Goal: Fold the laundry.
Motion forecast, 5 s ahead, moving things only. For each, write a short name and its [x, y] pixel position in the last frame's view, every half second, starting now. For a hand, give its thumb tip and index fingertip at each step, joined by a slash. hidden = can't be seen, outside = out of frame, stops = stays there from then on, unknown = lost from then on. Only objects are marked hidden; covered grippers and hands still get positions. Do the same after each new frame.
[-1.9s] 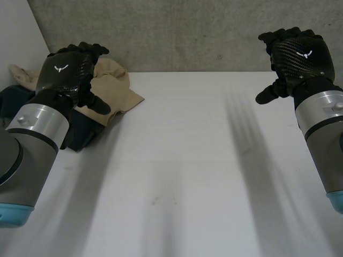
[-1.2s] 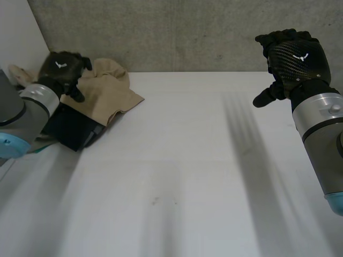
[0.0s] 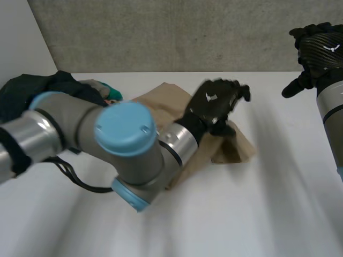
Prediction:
tan shorts: [184, 134] [188, 142] [183, 135] [173, 118] [203, 150] [203, 150] [204, 148] [205, 147] [206, 146] [201, 137] [201, 87]
left robot hand: [233, 134]/[248, 99] [153, 170]/[173, 126] [138, 156]/[150, 134] [156, 58]/[168, 37] [219, 157]/[249, 107] [141, 201]/[154, 171] [148, 197]/[160, 170] [154, 193]/[166, 168] [160, 189]/[171, 166] [135, 112]/[144, 94] outside
right robot hand: [284, 95]/[290, 33] [270, 148]/[251, 100] [262, 160]/[242, 112] [271, 154]/[255, 105] [290, 156]/[273, 109] [285, 201]/[249, 168] [286, 187]/[257, 160] [286, 174]/[265, 152] [287, 161]/[274, 144] [295, 112]/[286, 96] outside

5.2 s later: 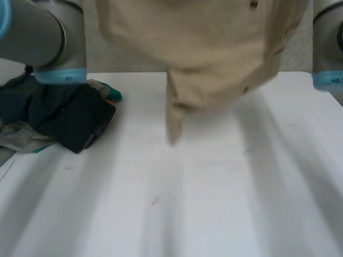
tan shorts: [204, 43] [198, 106] [198, 142] [198, 171] [198, 170] [198, 169] [198, 168] [202, 172] [206, 175] [210, 179] [211, 168]
left robot hand: outside [127, 149]/[137, 128] [143, 138]/[159, 116] [163, 125]/[186, 100] [154, 131]/[173, 110] [144, 137]/[160, 119] [135, 143]/[146, 128] [135, 162]/[148, 145] [135, 181]/[149, 162] [135, 200]/[150, 179] [142, 173]/[158, 143]
right robot hand: outside [254, 147]/[243, 130] [264, 171]/[250, 153] [275, 201]/[259, 182] [275, 199]/[259, 179] [275, 197]/[258, 176] [275, 194]/[258, 172] [288, 198]/[270, 175] [301, 202]/[281, 178] [314, 206]/[293, 182] [301, 192]/[286, 170]

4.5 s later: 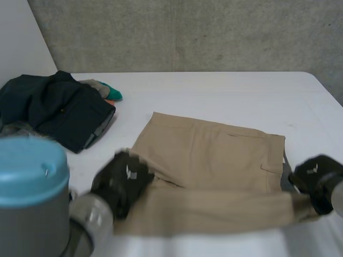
tan shorts: [210, 179] [211, 168] [213, 156] [211, 151] [208, 153] [206, 164] [207, 164] [207, 164] [224, 151] [279, 125] [322, 115]
left robot hand: [135, 200]/[150, 179] [142, 173]/[158, 143] [149, 146]/[165, 107] [146, 133]/[162, 85] [148, 132]/[165, 79] [185, 149]/[203, 101] [180, 177]/[198, 133] [190, 163]/[223, 111] [198, 149]/[240, 92] [204, 142]/[248, 81] [211, 135]/[253, 70]
right robot hand: [314, 206]/[293, 182] [301, 192]/[286, 170] [288, 177]/[280, 158] [236, 170]/[229, 155] [186, 166]/[176, 147] [238, 158]/[225, 109] [241, 173]/[226, 132] [237, 177]/[229, 145] [247, 153]/[247, 131] [267, 115]/[271, 99] outside

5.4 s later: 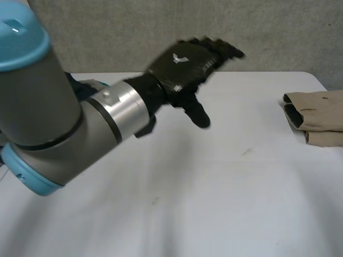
dark navy shorts: [56, 109] [60, 105] [95, 99] [174, 133] [172, 140] [174, 131] [176, 83] [179, 35] [187, 53] [199, 113] [209, 161]
left robot hand: [206, 125]/[243, 55] [67, 86]/[76, 54] [111, 77]/[119, 59] [199, 129]/[210, 108] [136, 142]/[151, 102] [138, 148]/[148, 128] outside outside outside outside [156, 126]/[169, 96]
right robot hand: outside [281, 121]/[262, 69] [280, 150]/[260, 100] [284, 149]/[273, 97] [248, 176]/[242, 134] [244, 163]/[234, 145] outside outside outside outside [273, 171]/[262, 152]

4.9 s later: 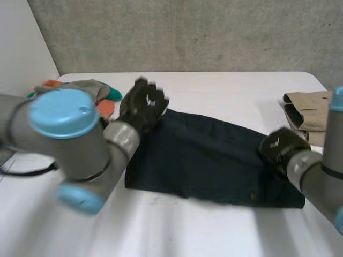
dark navy shorts: [209, 162] [211, 155] [213, 148] [226, 150] [226, 150] [232, 153] [221, 152] [206, 164] [206, 164] [211, 167] [207, 164]
left robot hand: [154, 127]/[167, 101] [161, 119]/[174, 80] [168, 110]/[181, 58] [158, 112]/[173, 53] [155, 120]/[170, 60] [157, 125]/[171, 65] [156, 125]/[170, 64] [156, 107]/[169, 43] [181, 169]/[197, 128] [177, 152]/[199, 104] [185, 146]/[216, 94]
right robot hand: [272, 169]/[260, 152] [277, 179]/[267, 150] [282, 189]/[274, 147] [321, 161]/[310, 132] [296, 170]/[292, 131] [303, 169]/[299, 140] [235, 173]/[228, 157] [186, 150]/[178, 115] [234, 168]/[218, 127] [246, 160]/[225, 116] [232, 165]/[216, 129]

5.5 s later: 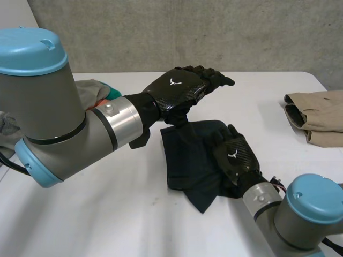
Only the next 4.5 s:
dark navy shorts: [204, 162] [272, 83] [322, 61] [335, 99] stops
gray towel: [47, 116] [47, 116] [47, 116] [47, 116] [47, 116] [52, 112] [78, 91] [161, 118] [218, 166] [214, 174]
left robot hand: [194, 140]/[233, 84] [197, 126]/[236, 60] [200, 120]/[239, 50] [205, 125]/[246, 55] [160, 114]/[192, 49] [66, 83]/[74, 39] [84, 50]/[90, 23] [155, 71]/[162, 52] [167, 131]/[183, 93] [132, 157]/[145, 128]
right robot hand: [218, 171]/[208, 142] outside outside outside outside [295, 85]/[275, 27] [286, 124]/[264, 72] [286, 149]/[262, 100] [288, 166]/[263, 117] [282, 179]/[264, 146]

